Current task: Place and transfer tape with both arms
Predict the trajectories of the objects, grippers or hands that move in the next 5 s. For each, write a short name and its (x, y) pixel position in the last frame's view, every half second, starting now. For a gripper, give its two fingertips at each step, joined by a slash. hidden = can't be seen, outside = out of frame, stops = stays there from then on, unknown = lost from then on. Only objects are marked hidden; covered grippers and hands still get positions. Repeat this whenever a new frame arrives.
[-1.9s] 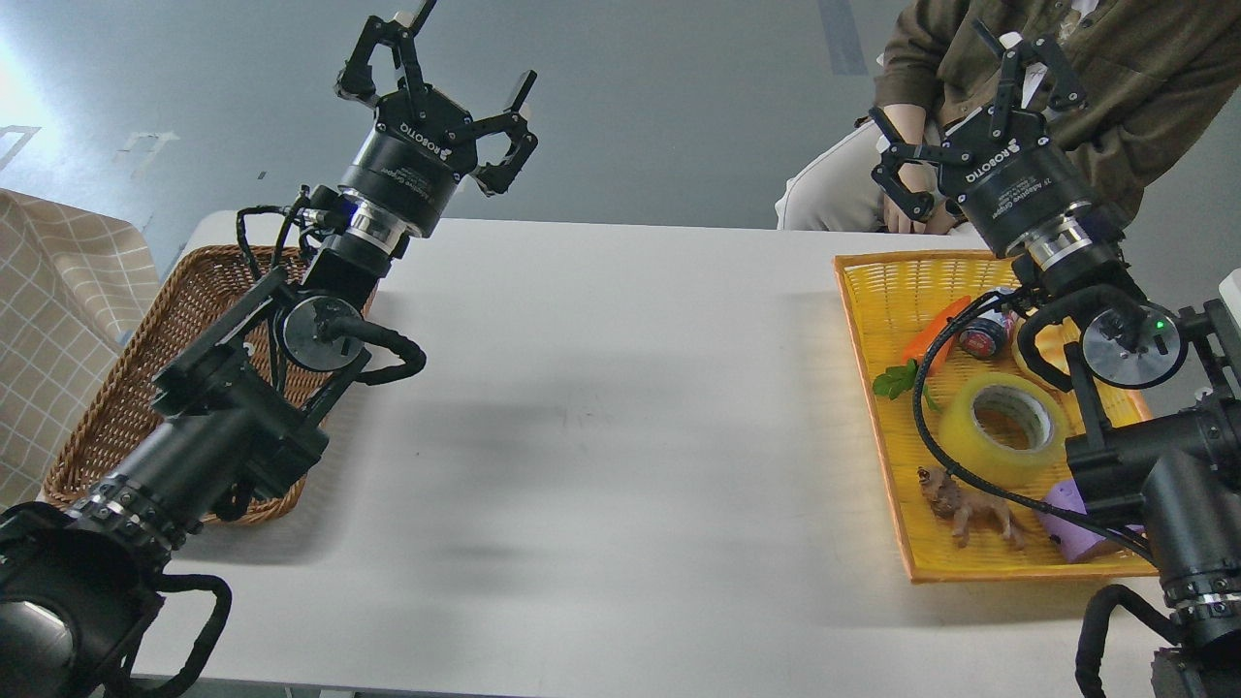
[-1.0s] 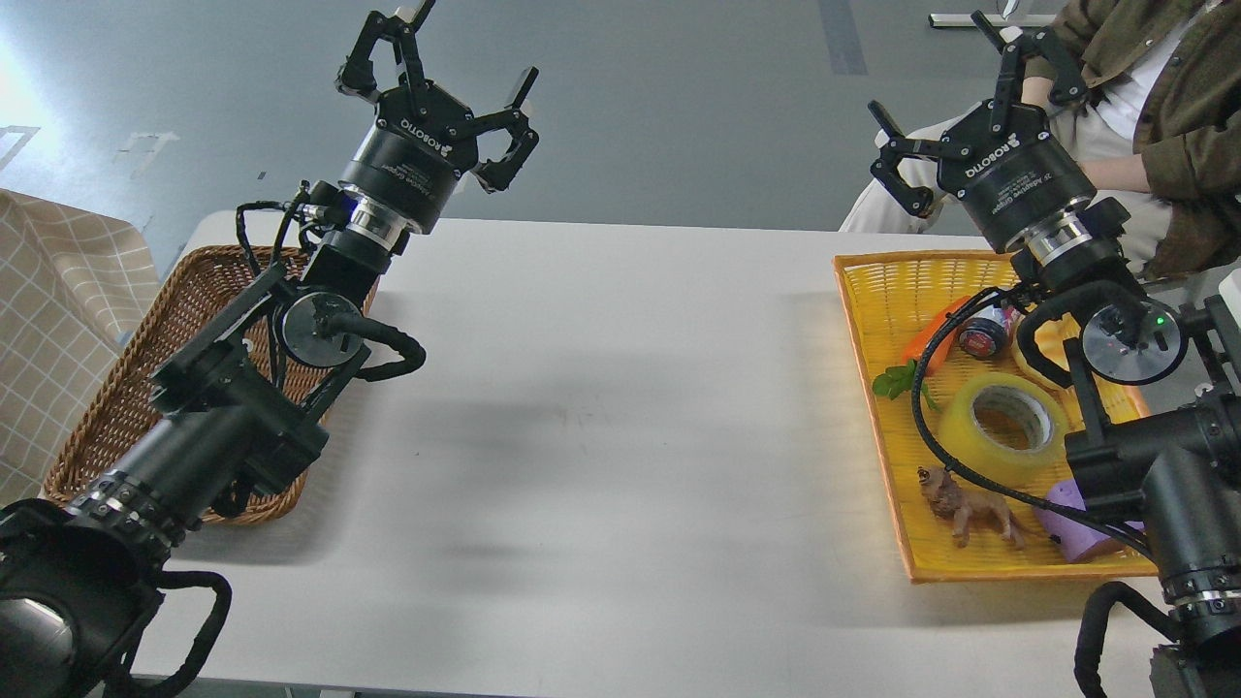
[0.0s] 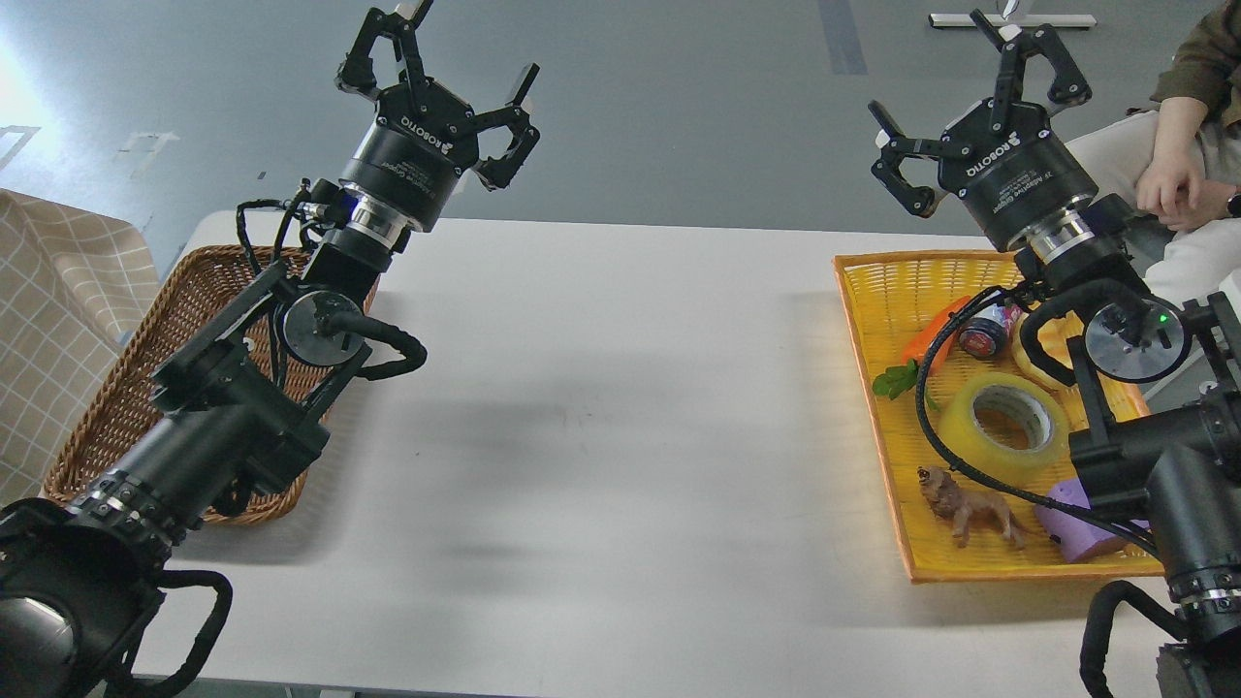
robot's right gripper: (978, 13)/(881, 95) (977, 15)/(881, 97) (976, 15)/(881, 97) (928, 60)/(868, 153) (882, 149)/(886, 227) (938, 238)/(986, 287) (986, 293)/(1047, 333) (1029, 315)/(1108, 331) (1034, 359)/(1114, 368) (1021, 399)/(1099, 408) (1010, 412)/(1073, 420)

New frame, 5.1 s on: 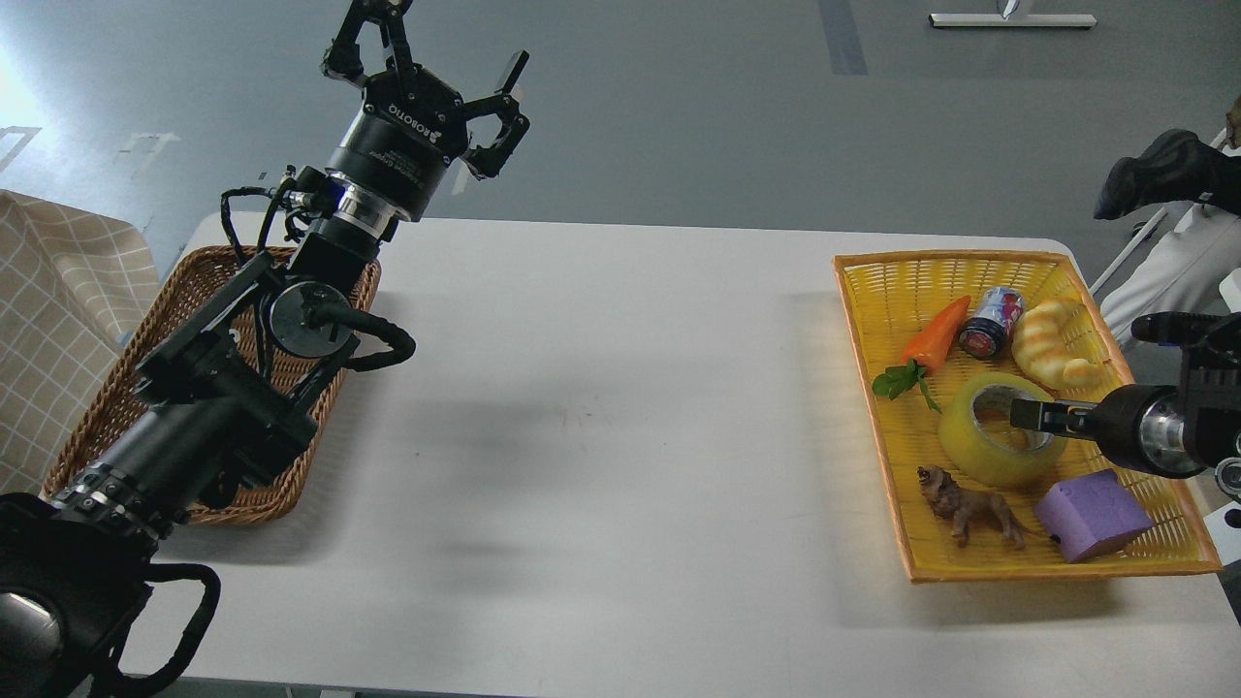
yellow tape roll: (1002, 429) (1002, 414) (992, 350) (972, 245) (860, 186) (739, 160) (667, 188) (621, 249) (629, 294) (635, 339) (634, 363)
robot's left gripper: outside/(513, 50) outside/(514, 50) outside/(515, 54) outside/(507, 55) outside/(494, 48) outside/(493, 44) outside/(478, 39) stops
robot's right gripper: (1015, 413)/(1068, 420) (1024, 417)/(1050, 421) (1023, 363)/(1023, 363) (1013, 243)/(1013, 243) (909, 183)/(909, 183) (787, 149)/(787, 149) (706, 177)/(706, 177) (649, 248)/(649, 248) (690, 286)/(690, 286) (668, 318)/(668, 318) (661, 349)/(665, 348)

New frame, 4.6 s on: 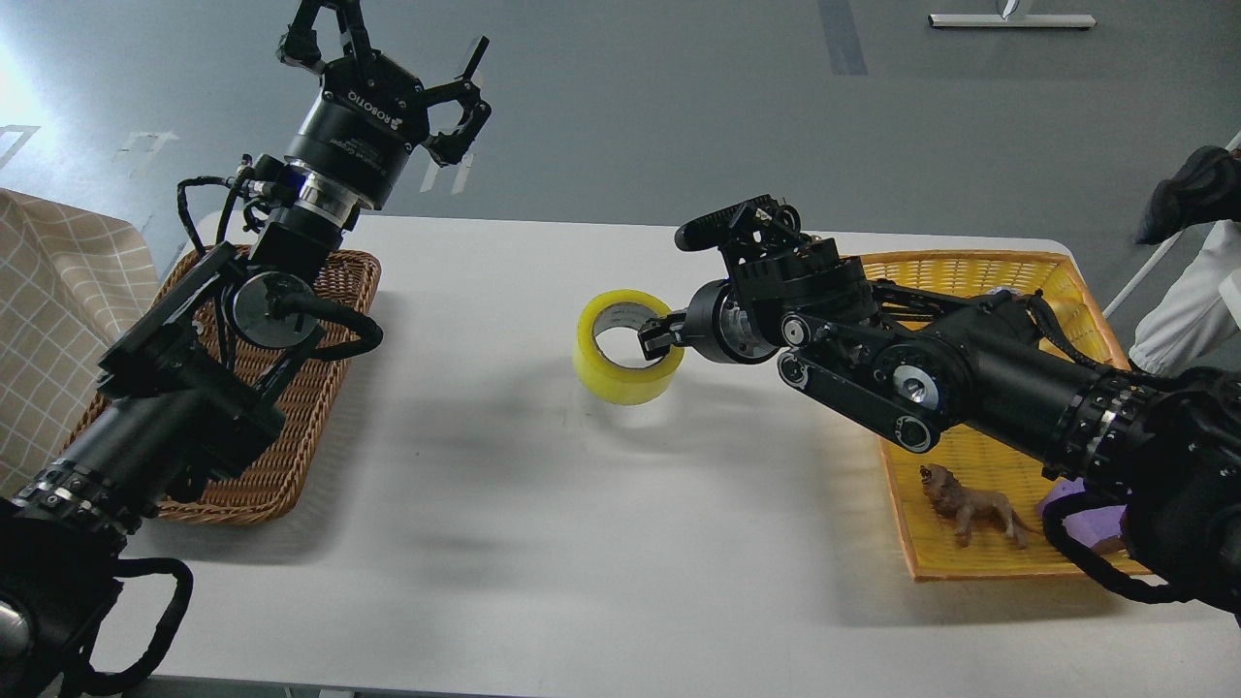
yellow tape roll: (628, 347) (636, 367) (643, 387) (648, 397) stops
robot's left gripper: outside/(473, 35) outside/(474, 34) outside/(476, 35) outside/(475, 35) outside/(474, 36) outside/(475, 36) outside/(482, 53) outside/(481, 48) outside/(480, 46) outside/(487, 63) outside/(499, 60)
robot's right gripper: (660, 329)/(660, 329) (665, 352)/(669, 350) (666, 370)/(679, 365) (663, 386)/(687, 377) (640, 386)/(703, 365) (587, 332)/(657, 310) (695, 147)/(760, 166) outside outside outside/(1025, 10) (1086, 2)/(966, 69)

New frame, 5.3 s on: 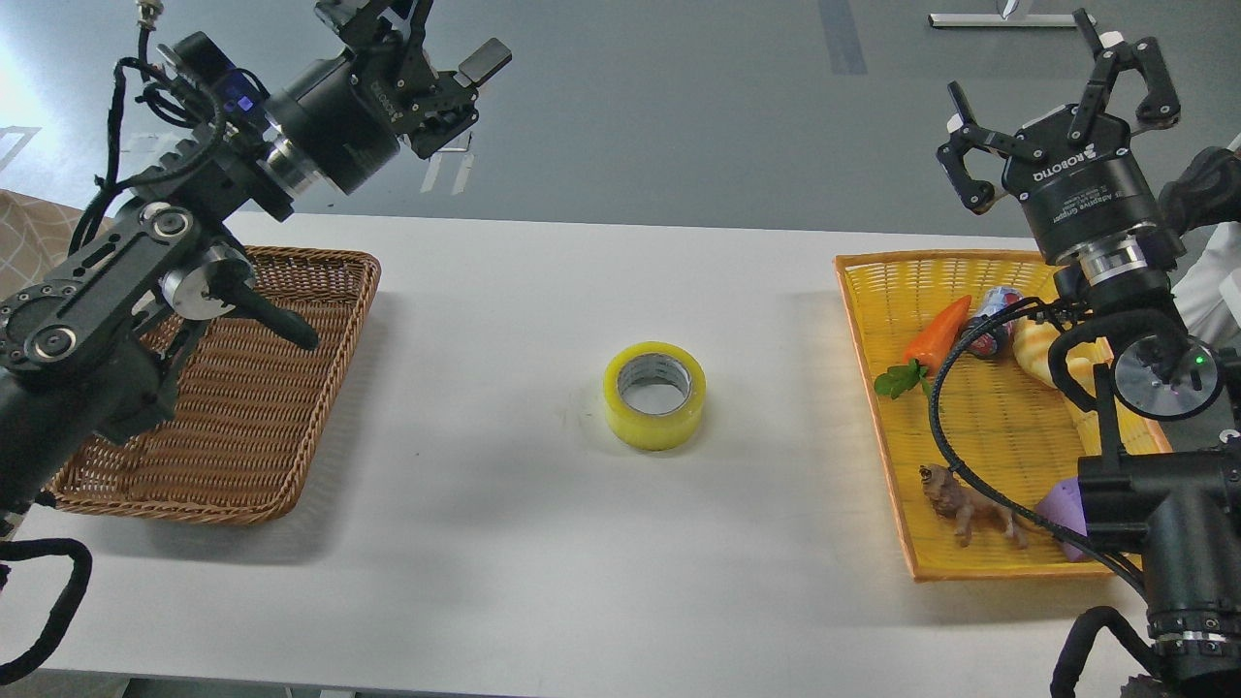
robot's left gripper: outside/(499, 44) (540, 3)/(520, 52) (544, 127)/(489, 131) (583, 205)/(521, 161) (591, 291)/(538, 234) (627, 314)/(572, 265) (660, 344)/(605, 294) (675, 350)/(617, 305) (658, 385)/(603, 339) (633, 383)/(615, 368) (630, 396)/(630, 396)
robot's right gripper: (1082, 12)/(964, 77) (1086, 17)/(968, 81) (1082, 29)/(965, 92) (1082, 32)/(966, 95) (1074, 57)/(962, 117) (1071, 108)/(966, 159) (1073, 125)/(968, 174) (1070, 136)/(968, 183) (1069, 146)/(967, 192) stops

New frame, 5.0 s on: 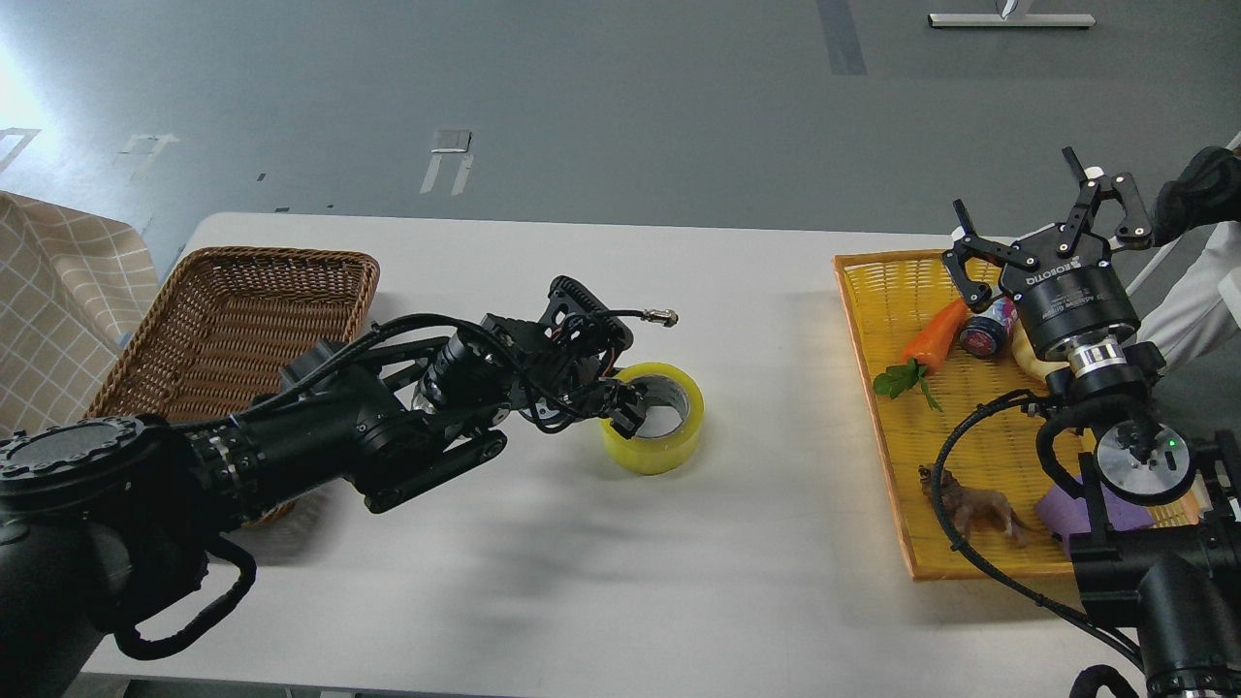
yellow tape roll: (652, 417) (642, 312) (547, 197) (481, 175) (391, 181) (289, 253) (233, 322) (224, 361) (228, 373) stops
robot's left gripper: (630, 396)/(630, 396) (633, 298)/(633, 298) (531, 175)/(531, 175) (451, 155)/(451, 155) (381, 152)/(381, 152) (264, 236)/(264, 236) (202, 300)/(202, 300) (191, 349)/(191, 349) (221, 360)/(159, 352) (241, 283)/(176, 286) (279, 36)/(234, 77)

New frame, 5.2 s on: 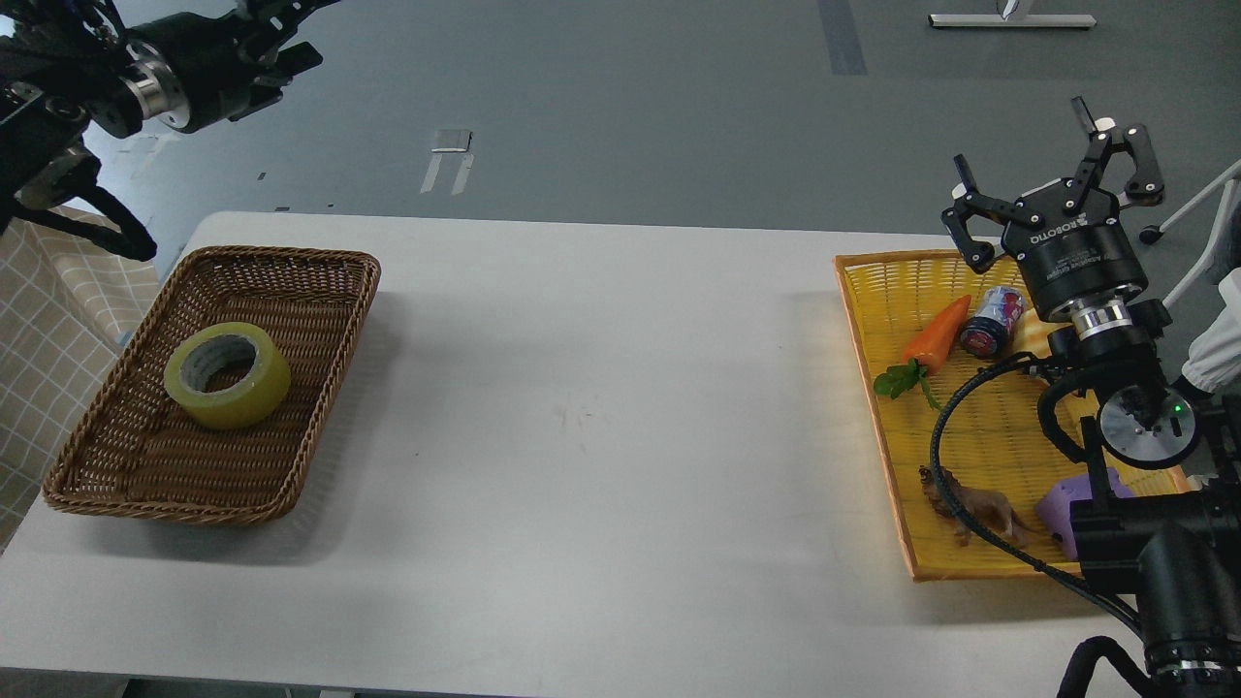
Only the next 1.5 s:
robot's left gripper: outside/(314, 49) outside/(487, 19) outside/(523, 72) (416, 24)/(495, 95)
robot's right gripper: (1080, 100)/(970, 152) (1099, 24)/(981, 86) (993, 3)/(896, 81) (938, 19)/(853, 102)

